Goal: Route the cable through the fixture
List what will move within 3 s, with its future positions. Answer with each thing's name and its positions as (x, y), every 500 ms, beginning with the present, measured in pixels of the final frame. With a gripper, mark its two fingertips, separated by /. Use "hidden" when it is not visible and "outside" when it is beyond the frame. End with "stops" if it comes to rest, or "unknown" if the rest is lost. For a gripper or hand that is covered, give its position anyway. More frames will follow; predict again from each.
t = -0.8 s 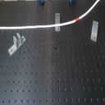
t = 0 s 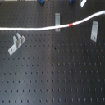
white cable with red band: (54, 27) (55, 25) (55, 22) stops
robot gripper: outside outside (98, 11)/(99, 8) (90, 12)/(91, 9) (84, 13)/(85, 10) (81, 14)/(82, 11) (80, 14)/(80, 11)

